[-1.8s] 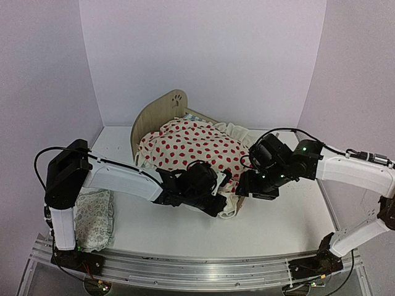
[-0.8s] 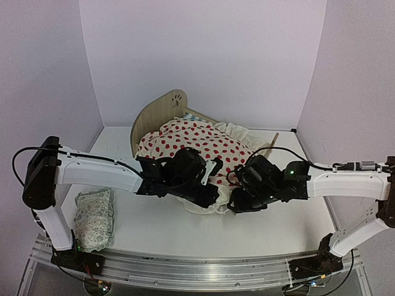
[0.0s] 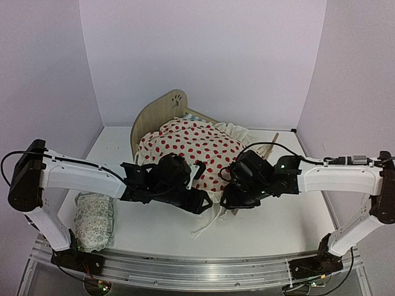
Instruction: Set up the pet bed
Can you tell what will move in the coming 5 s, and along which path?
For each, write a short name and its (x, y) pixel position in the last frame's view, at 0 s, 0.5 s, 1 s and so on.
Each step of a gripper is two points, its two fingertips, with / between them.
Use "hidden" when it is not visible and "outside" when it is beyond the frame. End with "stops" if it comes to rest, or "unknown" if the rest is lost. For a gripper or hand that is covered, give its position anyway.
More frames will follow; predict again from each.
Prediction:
wooden pet bed frame: (202, 152) (202, 152) (202, 152) (202, 152) (202, 152) (202, 152) (200, 152) (198, 153) (197, 153) (196, 154) (194, 155)
ruffled strawberry-print cushion: (200, 161) (201, 163) (201, 165) (201, 165) (201, 164) (201, 160) (198, 158) (196, 158) (195, 157) (193, 157) (192, 157)
robot's left gripper: (196, 200)/(211, 205) (202, 199)/(210, 208) (191, 223)/(196, 235) (200, 215)/(208, 229) (212, 209)/(212, 209) (222, 193)/(222, 193) (213, 187)/(213, 187) (214, 182)/(214, 182) (229, 177)/(230, 178) (231, 179)/(231, 179) (216, 173)/(216, 173)
robot's right gripper: (221, 203)/(232, 203) (239, 194)/(249, 194) (244, 222)/(254, 222) (247, 215)/(256, 216) (248, 215)/(257, 216) (240, 219)/(248, 220) (230, 213)/(237, 215) (229, 213)/(237, 216) (247, 193)/(256, 196) (252, 199)/(264, 202) (220, 203)/(236, 205)

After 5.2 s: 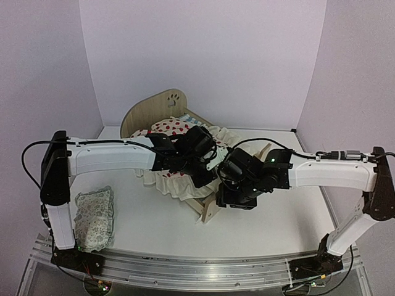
wooden pet bed frame: (194, 155) (194, 155) (194, 155) (201, 152) (206, 150) stops
ruffled strawberry-print cushion: (191, 157) (191, 158) (191, 158) (199, 157) (206, 157) stops
robot's left gripper: (212, 174)/(213, 175) (196, 177)/(197, 178) (190, 181)/(191, 182) (201, 177)/(201, 178) (225, 175)/(227, 177) (227, 176)/(229, 178) (226, 177)/(229, 180) (224, 177)/(227, 180) (216, 174)/(220, 177) stops
robot's right gripper: (217, 202)/(233, 204) (205, 201)/(223, 203) (207, 202)/(219, 202) (232, 195)/(244, 193) (253, 184)/(265, 181) (251, 172)/(266, 173) (241, 202)/(254, 206) (236, 201)/(246, 206) (229, 204)/(238, 208) (229, 205)/(236, 209) (232, 208)/(232, 208)

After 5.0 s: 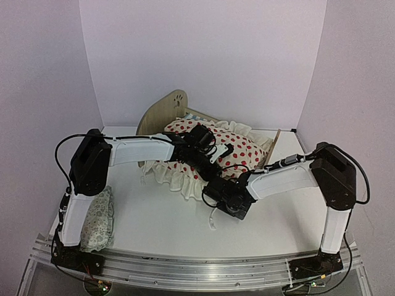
robot's left gripper: (217, 174)/(221, 179) (212, 167)/(228, 178) (212, 154)/(233, 158) (188, 163)/(208, 165) (193, 216)/(207, 221) (200, 224)/(212, 227) (212, 227)/(213, 228) (224, 225)/(224, 225) (238, 231)/(239, 231) (234, 233)/(248, 236) (219, 221)/(233, 226)
robot's right gripper: (232, 208)/(232, 208) (231, 218)/(231, 218) (230, 224)/(230, 224) (232, 227)/(232, 227) (240, 241)/(240, 241) (240, 243)/(240, 243) (231, 242)/(240, 242) (246, 226)/(257, 226) (261, 216)/(273, 218) (261, 218)/(274, 220) (253, 223)/(266, 222)

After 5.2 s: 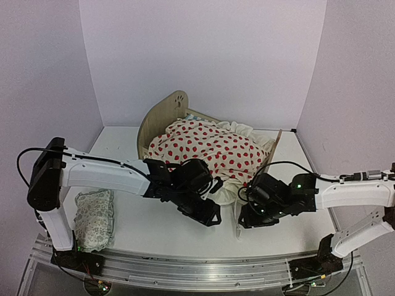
robot's left gripper: (205, 217)/(220, 223) (178, 201)/(200, 208) (184, 195)/(201, 206) (190, 200)/(204, 213) (211, 214)/(224, 228) (214, 218)/(226, 229) (216, 222)/(227, 230) (220, 218)/(230, 222) (228, 222)/(234, 225) (234, 222)/(234, 222) (232, 219)/(232, 219)
robot's right gripper: (239, 221)/(253, 220) (239, 226)/(249, 225) (239, 230)/(242, 230) (240, 227)/(240, 227) (243, 225)/(243, 225) (241, 224)/(242, 224) (235, 217)/(235, 217) (236, 216)/(236, 216) (237, 213)/(237, 214) (239, 214)/(239, 214) (245, 219)/(246, 219)

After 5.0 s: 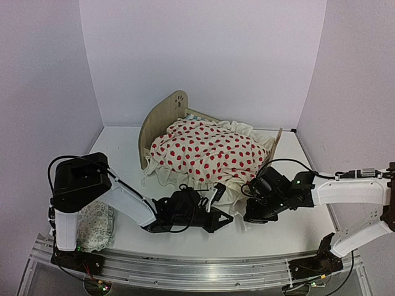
robot's left gripper: (232, 219)/(232, 219) (238, 206)/(238, 206) (233, 205)/(233, 205) (235, 202)/(235, 202) (242, 196)/(242, 196) (238, 193)/(238, 193) stops
robot's right gripper: (245, 219)/(246, 219) (245, 222)/(245, 222) (243, 222)/(244, 222) (237, 212)/(245, 212) (251, 206)/(260, 204) (243, 214)/(250, 208) (239, 210)/(246, 203) (239, 206)/(246, 198) (239, 205)/(244, 200) (238, 200)/(241, 198) (240, 200)/(240, 200)

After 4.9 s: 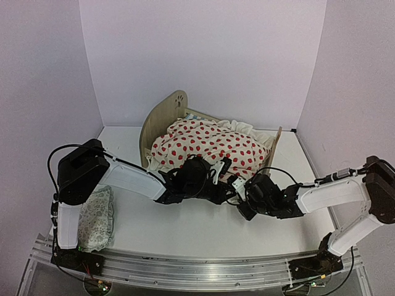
robot's left gripper: (235, 193)/(235, 193) (234, 191)/(238, 192) (223, 187)/(238, 191) (211, 186)/(225, 198) (205, 189)/(215, 206) (219, 197)/(218, 220) (234, 204)/(233, 223) (232, 185)/(233, 202) (233, 193)/(231, 210) (238, 193)/(235, 211) (239, 199)/(237, 211)
robot's right gripper: (240, 200)/(240, 200) (241, 202)/(241, 201) (246, 206)/(246, 206) (245, 208)/(245, 208) stops

